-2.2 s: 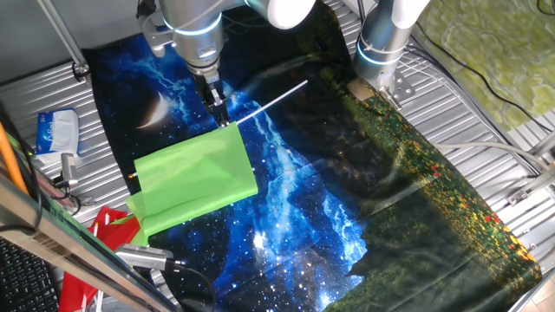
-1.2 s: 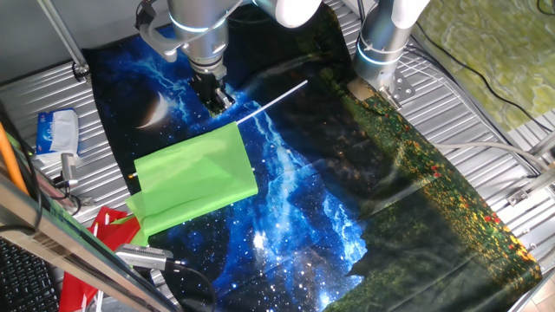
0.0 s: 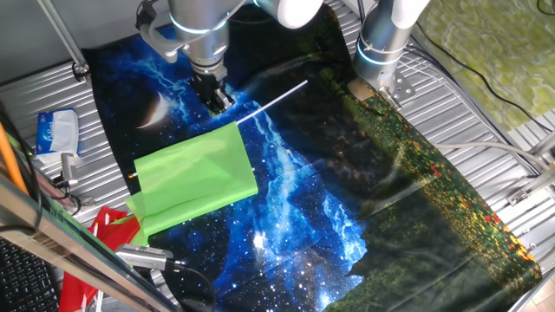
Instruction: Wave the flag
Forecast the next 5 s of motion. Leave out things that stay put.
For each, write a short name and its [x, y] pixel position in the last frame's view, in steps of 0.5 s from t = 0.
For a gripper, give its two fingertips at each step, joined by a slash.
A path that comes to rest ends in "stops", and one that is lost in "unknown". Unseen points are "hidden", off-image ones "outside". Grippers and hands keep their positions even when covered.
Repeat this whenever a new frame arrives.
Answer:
gripper: [215, 115]/[215, 115] [214, 118]/[214, 118] [215, 118]/[215, 118] [215, 118]/[215, 118] [214, 118]/[214, 118] [214, 118]/[214, 118] [218, 116]/[216, 114] [235, 105]/[230, 101] [257, 102]/[253, 98] [262, 106]/[258, 102] [261, 101]/[257, 97]

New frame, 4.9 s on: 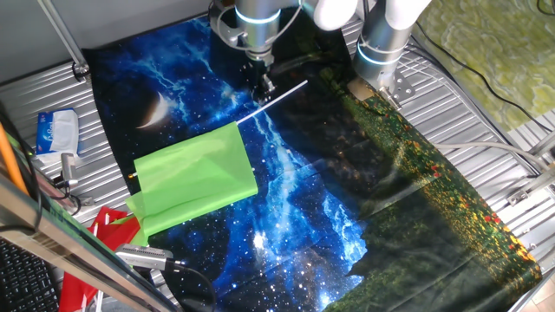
green flag with white pole: [196, 172] [196, 172] [196, 172] [196, 172] [196, 172] [196, 172] [196, 172] [196, 172] [196, 171] [196, 166] [197, 158]
gripper: [261, 104]/[257, 100] [261, 102]/[257, 99] [260, 107]/[256, 103] [263, 110]/[259, 106] [262, 112]/[258, 108] [262, 113]/[259, 109] [261, 111]/[260, 110] [261, 112]/[260, 111] [260, 111]/[259, 110] [260, 93]/[259, 92] [259, 81]/[258, 81]

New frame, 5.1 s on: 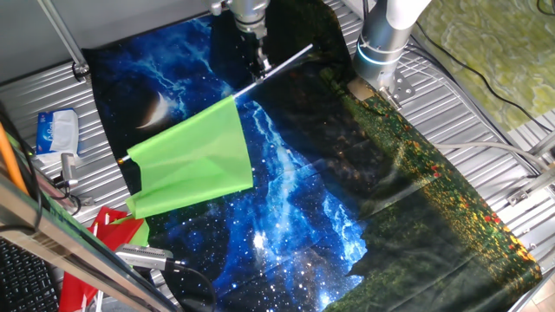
green flag with white pole: [197, 156] [197, 158] [198, 162] [198, 163] [198, 162] [198, 161] [198, 160] [199, 162] [203, 167] [206, 172] [207, 179]
gripper: [260, 80]/[260, 80] [259, 89]/[258, 89] [265, 100]/[264, 99] [265, 99]/[264, 99] [263, 101]/[263, 100] [264, 100]/[264, 99] [264, 100]/[264, 99] [264, 100]/[264, 99] [264, 101]/[263, 100] [264, 101]/[263, 100] [270, 109]/[270, 108]

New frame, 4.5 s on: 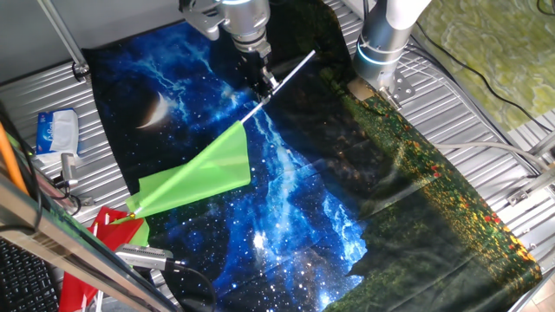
green flag with white pole: [206, 172] [207, 179] [208, 187] [209, 193] [208, 198] [205, 197] [202, 184] [202, 172] [204, 163] [206, 156] [203, 157]
gripper: [265, 100]/[264, 100] [266, 104]/[265, 103] [285, 121]/[284, 120] [313, 147]/[312, 147] [321, 155]/[321, 154] [317, 148]/[316, 148] [305, 116]/[305, 115] [301, 104]/[301, 103] [300, 84]/[299, 83] [302, 75]/[301, 75] [298, 77]/[297, 76]

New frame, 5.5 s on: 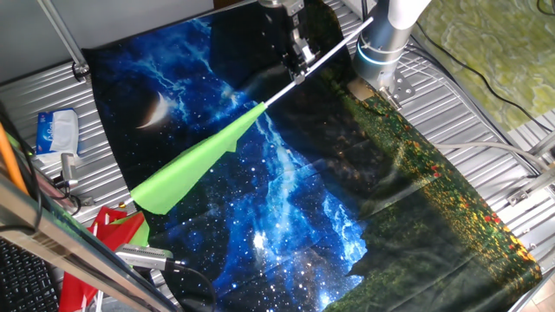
green flag with white pole: [200, 157] [202, 159] [205, 160] [216, 152] [214, 148] [221, 148] [229, 153] [242, 179] [256, 204] [272, 208] [288, 207]
gripper: [298, 77]/[297, 76] [298, 77]/[298, 76] [303, 74]/[302, 74] [314, 69]/[313, 68] [303, 66]/[302, 65] [294, 66]/[293, 65] [294, 65]/[293, 65] [294, 64]/[293, 64] [294, 68]/[293, 68] [297, 66]/[296, 67] [299, 64]/[298, 65]

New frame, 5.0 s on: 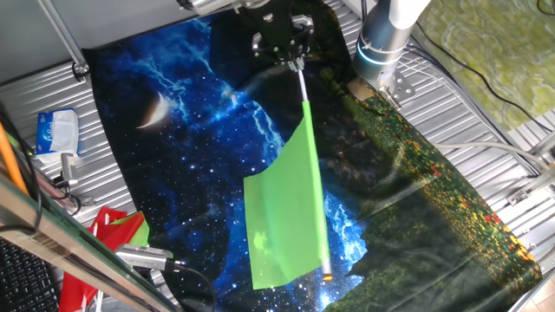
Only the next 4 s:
green flag with white pole: [288, 207] [272, 197] [252, 185] [238, 169] [232, 160] [230, 159] [228, 159] [225, 159] [225, 173]

